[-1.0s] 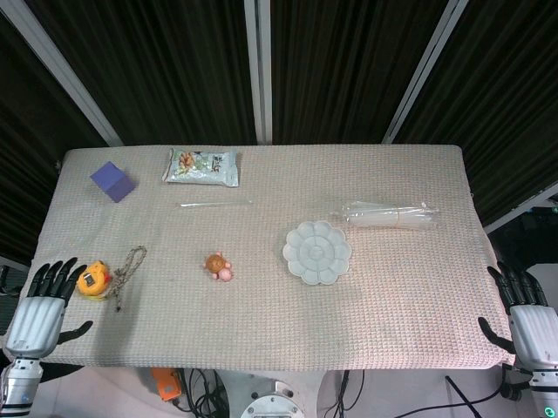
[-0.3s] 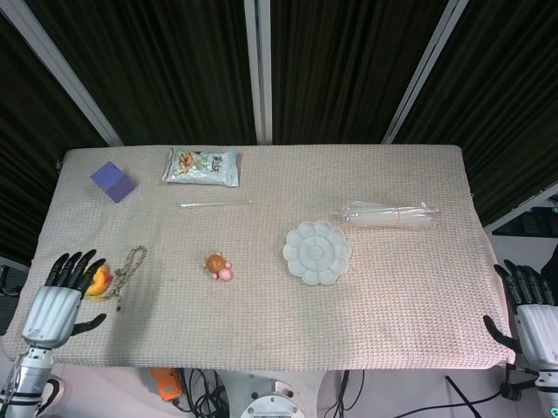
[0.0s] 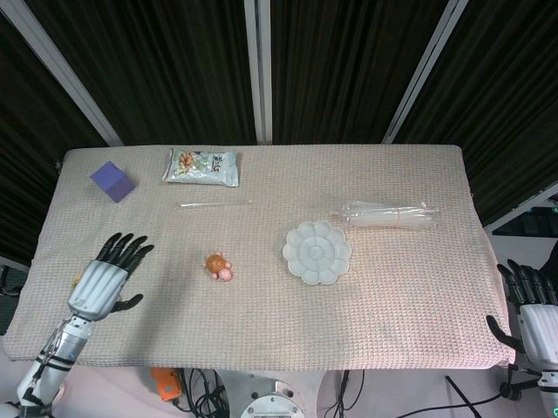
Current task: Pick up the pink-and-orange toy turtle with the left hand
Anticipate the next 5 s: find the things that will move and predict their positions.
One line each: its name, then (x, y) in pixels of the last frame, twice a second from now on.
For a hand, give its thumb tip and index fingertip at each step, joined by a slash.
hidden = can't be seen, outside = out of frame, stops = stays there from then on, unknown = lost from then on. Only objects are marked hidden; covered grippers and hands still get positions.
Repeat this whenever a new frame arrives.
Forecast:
pink-and-orange toy turtle: (218, 266) (218, 266) (219, 268) (216, 271) (214, 273) (217, 270) (212, 271) (209, 274) (209, 272) (203, 273) (201, 275)
left robot hand: (142, 296)/(153, 246) (210, 283)/(232, 250) (211, 280)/(228, 256) (214, 278)/(216, 266) (212, 280)/(213, 268) (211, 280)/(225, 259) (210, 279)/(212, 267) (206, 281)/(210, 267) (203, 280)/(211, 263) (200, 281)/(206, 261) (198, 284)/(213, 251)
right robot hand: (488, 316)/(499, 265) (500, 313)/(514, 262) stops

